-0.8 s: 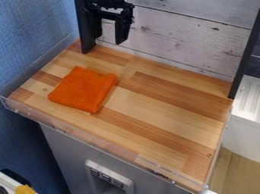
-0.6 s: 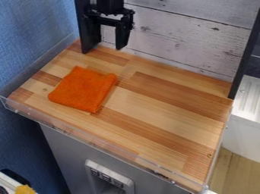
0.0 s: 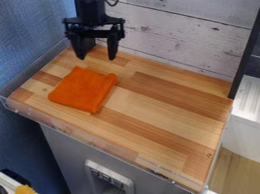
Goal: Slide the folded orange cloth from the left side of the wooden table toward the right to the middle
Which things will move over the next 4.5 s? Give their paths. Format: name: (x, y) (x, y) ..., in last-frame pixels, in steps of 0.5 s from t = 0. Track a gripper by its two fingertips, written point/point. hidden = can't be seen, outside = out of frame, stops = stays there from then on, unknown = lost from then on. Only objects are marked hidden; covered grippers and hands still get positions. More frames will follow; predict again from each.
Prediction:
folded orange cloth: (84, 89) (84, 89) (84, 89) (84, 89) (84, 89) (84, 89) (86, 89) (113, 95) (126, 105) (144, 113)
black robot gripper: (82, 59)/(111, 60) (78, 72)/(98, 70) (83, 81)/(89, 81) (82, 87)/(88, 86) (81, 92)/(87, 91) (81, 97)/(87, 96) (85, 99)/(91, 98) (108, 107)/(113, 107) (119, 117)/(124, 118) (126, 112)/(142, 118)

